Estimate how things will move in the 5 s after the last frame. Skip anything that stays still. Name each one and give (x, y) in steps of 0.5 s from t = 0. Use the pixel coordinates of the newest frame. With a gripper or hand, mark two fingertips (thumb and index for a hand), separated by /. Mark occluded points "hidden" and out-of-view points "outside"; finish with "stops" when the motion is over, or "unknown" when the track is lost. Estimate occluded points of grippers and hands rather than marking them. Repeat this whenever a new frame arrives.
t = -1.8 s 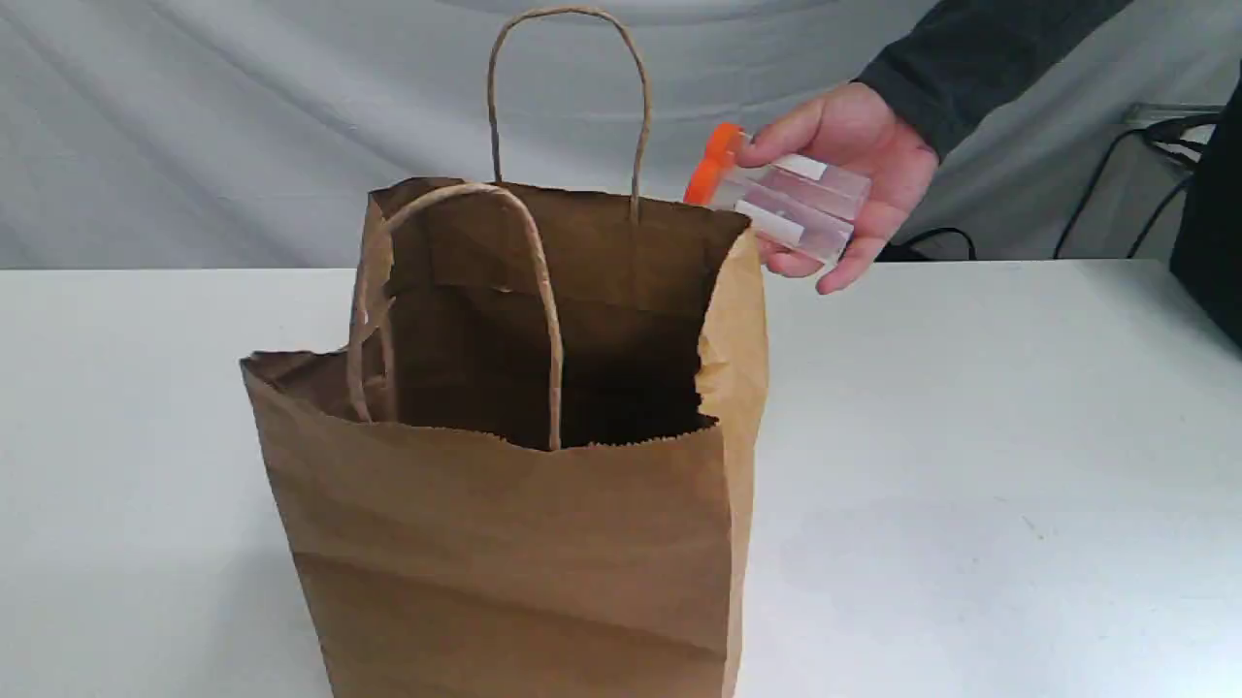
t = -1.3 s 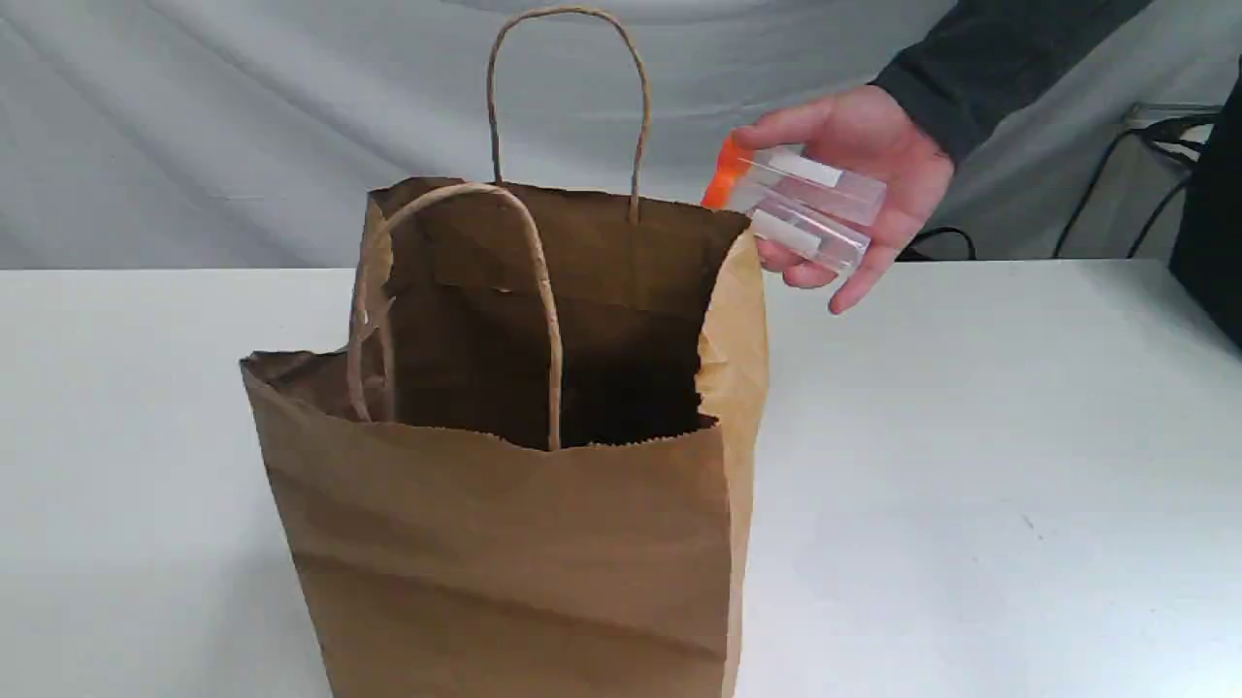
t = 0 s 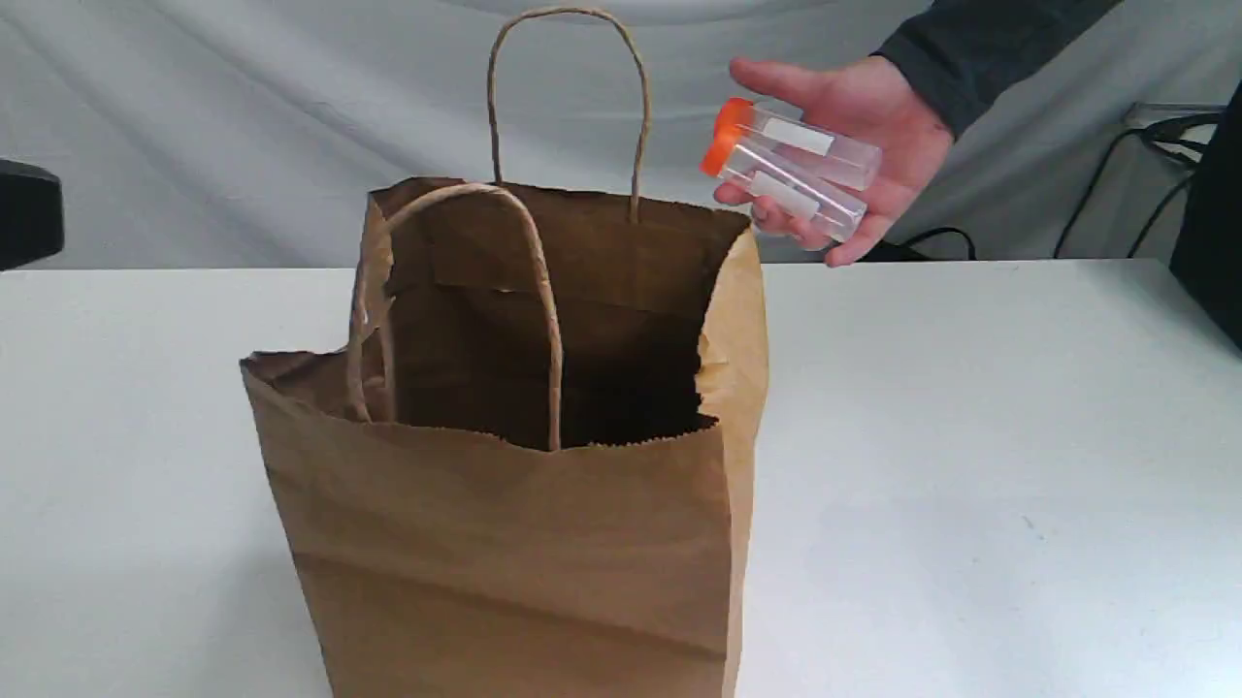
clear tube with orange cap: (798, 142) (780, 137) (770, 131) (769, 123) (769, 112) (768, 107) (780, 126) (811, 144) (828, 120) (835, 99) (842, 78)
clear tube with orange cap: (784, 186) (765, 180) (753, 172) (751, 165) (750, 156) (750, 150) (765, 169) (794, 192) (807, 170) (813, 146) (819, 122)
human hand: (734, 68)/(716, 194) (714, 79)/(701, 186) (700, 81)/(688, 176) (698, 73)/(686, 167) (697, 61)/(686, 156) (692, 63)/(687, 156) (709, 112)/(715, 197) (755, 167)/(761, 244) (764, 141)/(750, 199) (772, 117)/(758, 174) (780, 93)/(765, 149)
robot's left gripper: (61, 218)/(61, 218) (213, 197)/(214, 198) (334, 209)/(363, 267) (321, 251)/(352, 323) (343, 254)/(370, 323) (460, 288)/(486, 339) (485, 274)/(485, 274) (484, 271)/(484, 271) (482, 263)/(482, 263) stops

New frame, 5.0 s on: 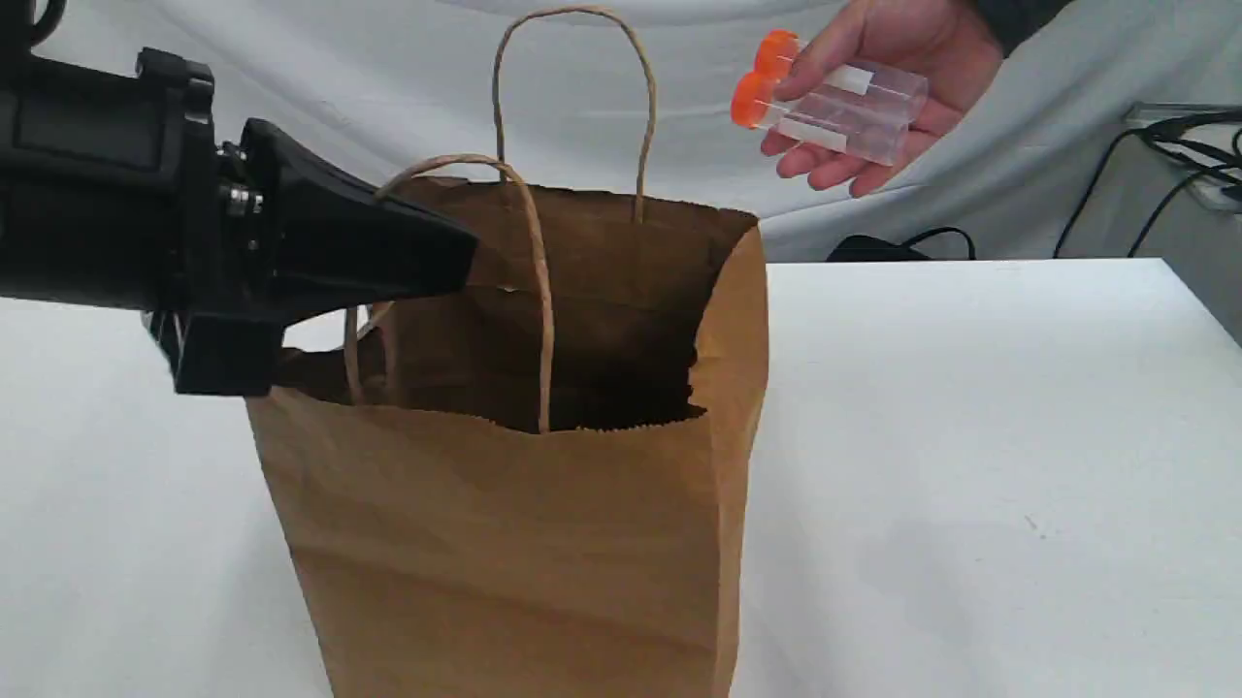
brown paper bag: (526, 440) (526, 440) (526, 440) (517, 428) (508, 415) (407, 402) (388, 405) (423, 385) (498, 358) (538, 371) (548, 382)
clear tube with orange cap: (842, 78) (869, 86) (889, 80) (891, 62) (893, 45) (848, 6) hidden hidden hidden hidden hidden
clear tube with orange cap: (819, 122) (846, 129) (866, 120) (866, 104) (867, 87) (823, 35) hidden hidden hidden hidden hidden
human hand: (780, 93)/(765, 149) (810, 103)/(792, 155) (831, 93)/(809, 147) (848, 77)/(828, 139) (866, 60)/(846, 130) (800, 8)/(772, 52) outside (877, 6)/(885, 31) outside outside outside
robot's left gripper: (481, 261)/(481, 261) (481, 260)/(481, 260) (483, 265)/(483, 265) (483, 265)/(483, 265) (487, 234)/(487, 234) (488, 76)/(488, 76) (489, 80)/(489, 80) (442, 163)/(442, 163) (364, 208)/(364, 208) (355, 282)/(356, 282) (328, 248)/(383, 271)
robot's right gripper: outside (662, 127)/(673, 120) (651, 198)/(703, 157) (643, 268)/(688, 234) (634, 247)/(635, 247) (624, 269)/(624, 269) (607, 262)/(607, 263) (605, 239)/(605, 239) (643, 190)/(644, 191) (668, 211)/(668, 211) (641, 201)/(699, 225)

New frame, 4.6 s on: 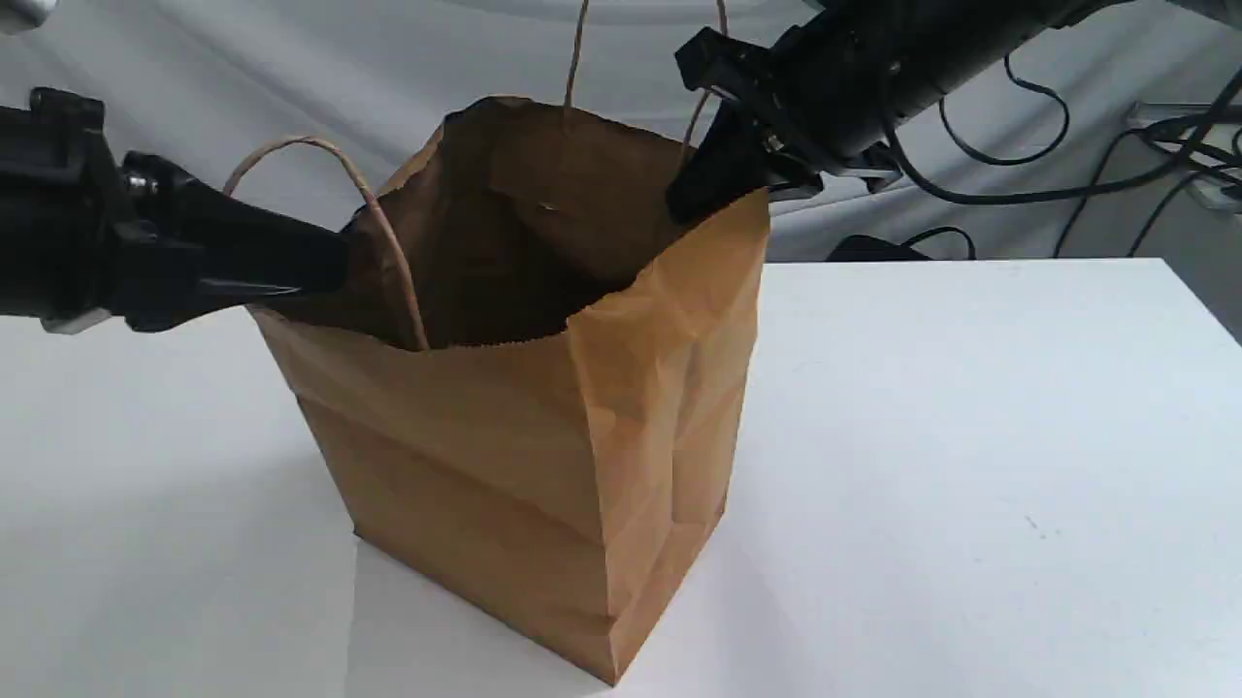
robot's left gripper: (352, 268)/(356, 270) (328, 248)/(384, 271) (323, 253)/(379, 278) (310, 253)/(366, 285) (274, 226)/(333, 267) (53, 140)/(54, 141) outside outside stops
robot's right gripper: (670, 212)/(670, 213) (638, 200)/(702, 225) (646, 207)/(712, 230) (661, 174)/(728, 193) (748, 112)/(822, 111) outside outside (883, 2)/(883, 2) (884, 1)/(884, 1) outside outside

